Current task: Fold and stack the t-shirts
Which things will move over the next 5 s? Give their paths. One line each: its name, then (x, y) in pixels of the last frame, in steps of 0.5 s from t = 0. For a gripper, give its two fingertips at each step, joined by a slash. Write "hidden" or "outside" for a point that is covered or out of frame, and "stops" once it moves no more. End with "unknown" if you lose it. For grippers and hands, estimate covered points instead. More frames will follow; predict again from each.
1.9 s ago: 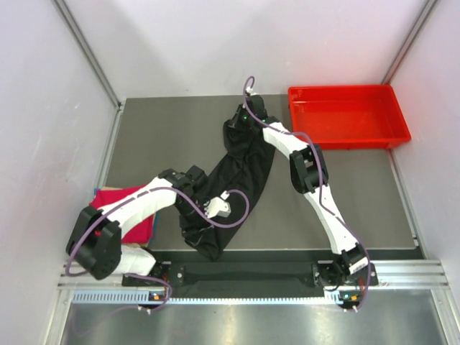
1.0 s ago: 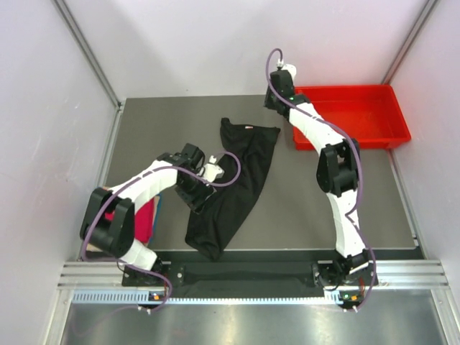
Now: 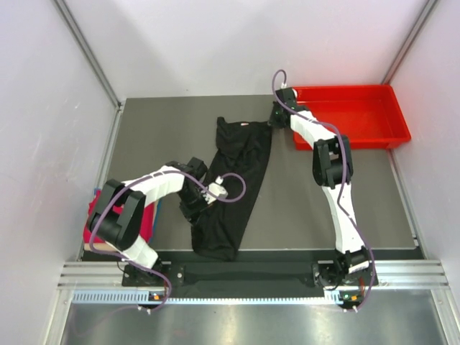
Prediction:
robot's left gripper: (195, 225)/(195, 225) (200, 227)/(202, 232) (184, 190)/(194, 202) (195, 125)/(209, 129) (201, 130)/(214, 130) (212, 129)/(212, 129) (212, 122)/(212, 122) (206, 128)/(217, 128) (198, 154)/(206, 160) (191, 218)/(193, 238) (194, 230)/(186, 254)
robot's right gripper: (270, 126)/(270, 126) (254, 114)/(258, 116) (259, 128)/(272, 131) (253, 210)/(267, 209) (244, 242)/(252, 242) (246, 248)/(247, 248) (252, 252)/(252, 252) (252, 244)/(261, 243) (258, 240)/(269, 240) (252, 250)/(262, 251) (248, 250)/(257, 251)

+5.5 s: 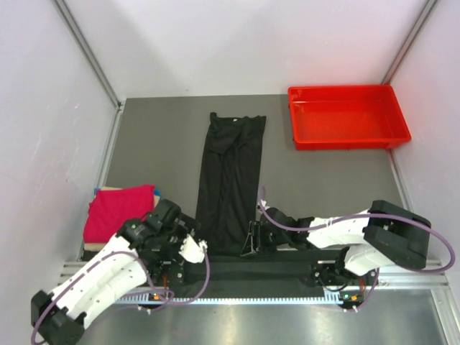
black t-shirt: (229, 187) (229, 187) (229, 187) (229, 185) (230, 172) (231, 167) (231, 163) stops
robot's left gripper: (192, 224)/(182, 247) (193, 233)/(181, 254) (201, 241)/(193, 252) (200, 249)/(200, 249) (211, 207)/(211, 207) (210, 185)/(210, 185) (211, 165)/(211, 165) (210, 162)/(211, 164) (197, 144)/(204, 151) (182, 138)/(193, 143) (187, 152)/(197, 156)
robot's right gripper: (242, 253)/(250, 254) (243, 252)/(251, 253) (244, 250)/(251, 251) (247, 247)/(248, 247) (248, 203)/(248, 203) (252, 189)/(252, 189) (252, 175)/(252, 175) (254, 173)/(257, 174) (262, 160)/(271, 162) (235, 183)/(240, 182) (233, 167)/(239, 166)

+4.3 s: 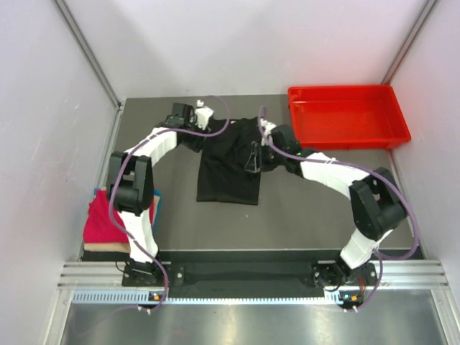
black t-shirt: (231, 162) (231, 161) (231, 161) (231, 160) (231, 160) (231, 163) (230, 180) (230, 192) (231, 182) (232, 176) (233, 174)
robot's left gripper: (193, 142)/(202, 147) (184, 146)/(195, 150) (195, 162)/(203, 167) (205, 190)/(209, 204) (202, 189)/(205, 202) (203, 196)/(203, 196) (201, 216)/(201, 216) (196, 213)/(196, 213) (203, 159)/(203, 159) (207, 149)/(207, 149) (200, 134)/(209, 139)
robot's right gripper: (246, 168)/(251, 167) (231, 176)/(236, 175) (238, 154)/(244, 153) (253, 165)/(264, 164) (250, 192)/(260, 193) (252, 198)/(252, 198) (255, 220)/(255, 220) (258, 220)/(258, 220) (260, 176)/(260, 176) (263, 163)/(263, 163) (265, 148)/(275, 152)

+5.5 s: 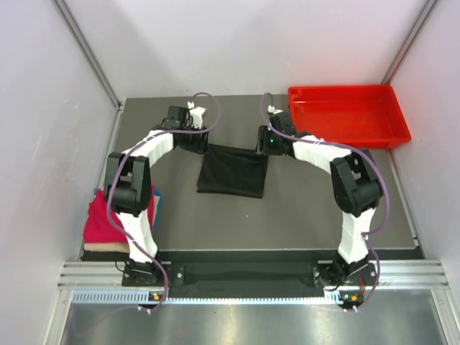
black t-shirt: (233, 171) (233, 171) (234, 171) (234, 172) (222, 182) (199, 197) (173, 210) (149, 212) (136, 209) (132, 209) (128, 208)
robot's left gripper: (197, 147)/(208, 151) (200, 151)/(211, 153) (201, 162)/(212, 162) (216, 168)/(216, 168) (202, 178)/(202, 178) (179, 197)/(179, 197) (157, 199)/(157, 199) (134, 196)/(134, 196) (113, 196)/(113, 196) (98, 207)/(98, 207) (92, 209)/(92, 209)
robot's right gripper: (256, 151)/(266, 151) (265, 149)/(265, 149) (266, 154)/(280, 155) (270, 160)/(285, 163) (269, 175)/(283, 179) (269, 175)/(284, 178) (270, 175)/(284, 178) (270, 175)/(285, 178) (270, 176)/(285, 178) stops

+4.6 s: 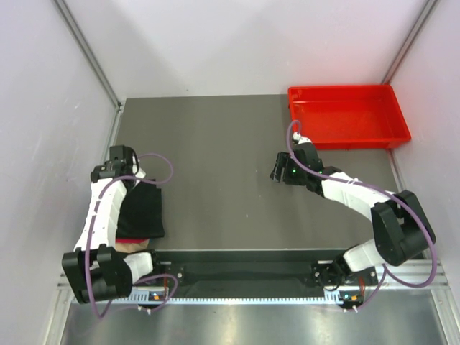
robot's left gripper: (98, 206)/(98, 206) (91, 208)/(91, 208) (71, 188)/(88, 195) (98, 194)/(98, 194) (89, 192)/(91, 192) (140, 162)/(153, 168) (152, 181)/(152, 181) (159, 181)/(159, 181) (162, 186)/(164, 187) (128, 164)/(152, 171) (90, 207)/(107, 206)
robot's right gripper: (272, 175)/(287, 178) (273, 175)/(289, 177) (273, 175)/(289, 177) (273, 175)/(289, 177) (274, 175)/(289, 177) (275, 172)/(291, 174) (276, 175)/(293, 177) (276, 175)/(293, 177) (276, 175)/(293, 177) (276, 175)/(293, 177) (203, 169)/(214, 164)

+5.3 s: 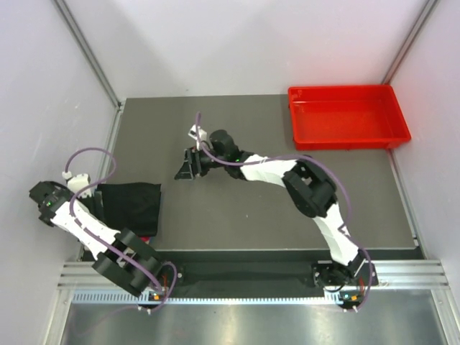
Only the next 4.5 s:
robot's left gripper: (84, 226)/(104, 222) (88, 238)/(105, 232) (84, 236)/(102, 231) (83, 234)/(101, 229) (80, 202)/(98, 196) (89, 191)/(101, 186) (94, 188)/(98, 187) (96, 188)/(96, 188) (91, 190)/(104, 185) (96, 157)/(121, 157)
robot's right gripper: (174, 179)/(182, 175) (156, 185)/(162, 184) (155, 188)/(155, 188) (160, 190)/(166, 190) (163, 213)/(172, 212) (151, 228)/(158, 229) (153, 231)/(155, 232) (153, 232)/(153, 232) (153, 232)/(160, 235) (170, 206)/(185, 204)

